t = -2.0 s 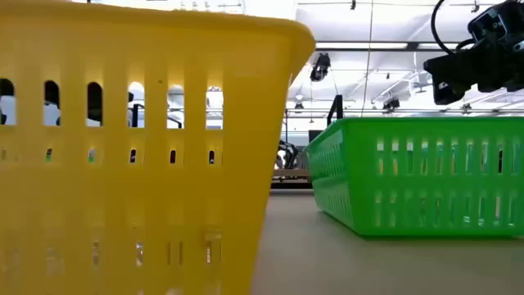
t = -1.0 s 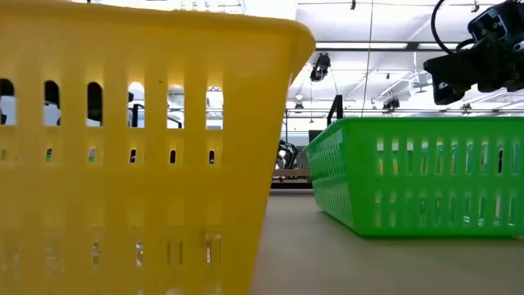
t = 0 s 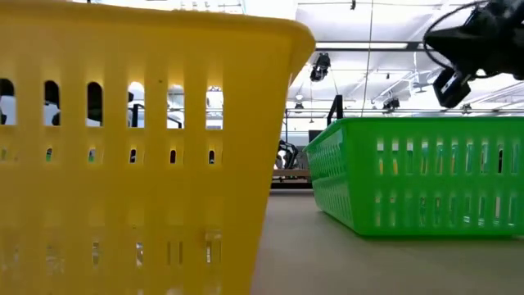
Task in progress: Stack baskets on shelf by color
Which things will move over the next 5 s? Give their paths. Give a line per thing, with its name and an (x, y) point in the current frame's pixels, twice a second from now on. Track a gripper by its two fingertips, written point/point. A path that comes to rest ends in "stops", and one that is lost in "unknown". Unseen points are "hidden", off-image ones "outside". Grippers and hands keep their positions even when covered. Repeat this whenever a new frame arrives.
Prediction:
yellow plastic basket: (416, 175) (416, 175) (416, 175) (416, 175) (416, 175) (415, 172) (399, 144) (324, 62) (288, 138) (295, 155) (301, 154)
right gripper: (424, 37)/(426, 41) (400, 44)/(403, 46) (373, 91)/(378, 92) (340, 93)/(360, 116) (384, 126)/(402, 138) (395, 165)/(403, 167) (388, 135)/(391, 136) (321, 48)/(324, 48) (284, 134)/(287, 134) (300, 153)/(304, 153) (297, 123)/(302, 125)

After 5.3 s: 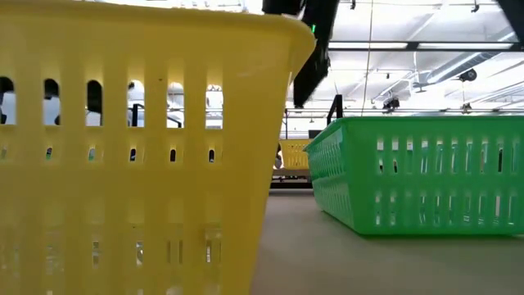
black plastic basket: hidden hidden hidden hidden hidden hidden hidden hidden (219, 143) (225, 114) (206, 111)
left gripper: (134, 84)/(132, 87) (131, 57)/(128, 60) (154, 57)/(147, 59) (182, 82)/(169, 85) (216, 107)/(188, 108) (231, 132)/(198, 131) (228, 159)/(202, 157) (215, 168)/(205, 167) (213, 146)/(209, 145) (216, 99)/(213, 98) (200, 100)/(196, 100)
right gripper: (295, 105)/(301, 107) (300, 70)/(307, 73) (341, 57)/(346, 61) (404, 46)/(409, 50) (438, 44)/(443, 48) (444, 45)/(448, 49) (444, 47)/(448, 50) (444, 48)/(448, 51) (442, 49)/(446, 52) (427, 47)/(431, 51) (402, 26)/(404, 34)

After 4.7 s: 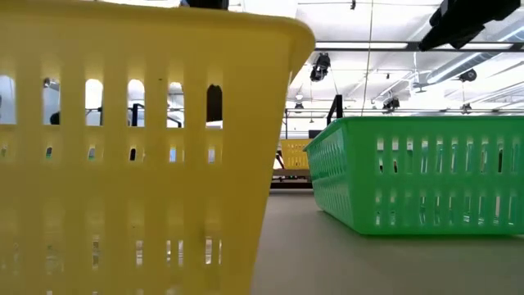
green plastic basket: (426, 175) (426, 175) (426, 175) (426, 175) (426, 175) (426, 175) (426, 175) (426, 175) (426, 175) (426, 175) (399, 155)
black plastic basket: (229, 94) (190, 123) (175, 149) (174, 155) (174, 155) (174, 155) (175, 155) stops
left gripper: (217, 78)/(214, 77) (188, 115)/(185, 115) (172, 143)/(168, 143) (178, 144)/(161, 143) (186, 123)/(174, 122) (172, 100)/(164, 98) (157, 96)/(152, 94) (152, 105)/(148, 104) (152, 99)/(148, 98) (154, 75)/(151, 75) (145, 66)/(142, 65)
right gripper: (418, 46)/(423, 50) (391, 13)/(391, 23) (353, 7)/(358, 19) (325, 5)/(331, 14) (359, 15)/(365, 26) (349, 58)/(354, 65) (335, 90)/(338, 92) (336, 100)/(339, 102) (336, 86)/(339, 88) (360, 36)/(367, 42) (380, 15)/(389, 22)

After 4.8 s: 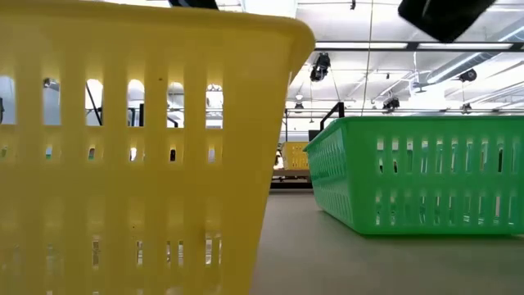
green plastic basket: (426, 175) (358, 125) (291, 74) (251, 83) (234, 121) hidden hidden hidden hidden hidden hidden
left gripper: (151, 66)/(148, 65) (136, 66)/(133, 65) (121, 66)/(117, 65) (115, 66)/(111, 65) (115, 66)/(111, 65) (115, 66)/(111, 65) (115, 66)/(111, 65) (139, 57)/(135, 57) (188, 49)/(182, 49) outside outside
right gripper: (399, 10)/(409, 18) (351, 22)/(359, 28) (304, 34)/(309, 38) (265, 70)/(269, 72) (239, 114)/(244, 115) (238, 133)/(246, 134) (236, 135)/(249, 136) (258, 74)/(274, 77) outside outside outside

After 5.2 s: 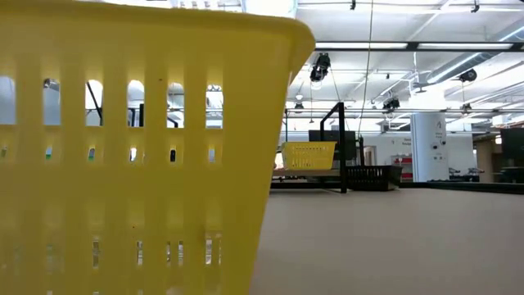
yellow plastic basket: (135, 156) (135, 156) (135, 156) (196, 114) (258, 72) (272, 95) (264, 69) (265, 63) (277, 67) (292, 100) (306, 133)
left gripper: outside outside (119, 90)/(102, 94) (178, 66)/(166, 71) (237, 43)/(229, 48) (252, 79)/(247, 83) (238, 57)/(233, 60) (246, 47)/(240, 51) (249, 26)/(242, 31) (242, 22)/(237, 26) (236, 19)/(233, 21)
right gripper: outside (517, 14)/(522, 19) (501, 3)/(511, 10) (504, 5)/(513, 11) (506, 7)/(516, 12) (361, 26)/(379, 43) (300, 48)/(318, 57) (303, 58)/(308, 60) (302, 66)/(306, 68) (303, 98)/(307, 100) (303, 131)/(307, 131)

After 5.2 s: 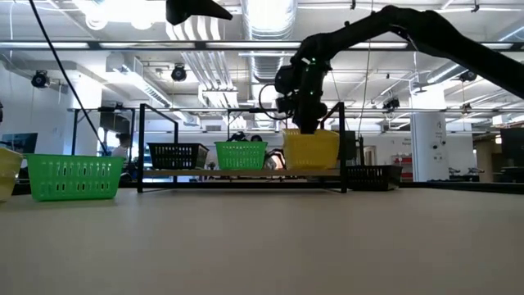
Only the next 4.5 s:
left gripper: (233, 17)/(231, 19) (232, 12)/(229, 14) (212, 13)/(210, 15) (195, 25)/(201, 5) (206, 26)/(213, 5) (216, 26)/(225, 5) (227, 27)/(237, 6) (203, 26)/(209, 4) (178, 25)/(182, 3) (164, 24)/(165, 2)
right gripper: (304, 143)/(308, 143) (296, 138)/(301, 134) (264, 97)/(269, 93) (245, 69)/(250, 69) outside outside outside outside outside (188, 81)/(193, 83)

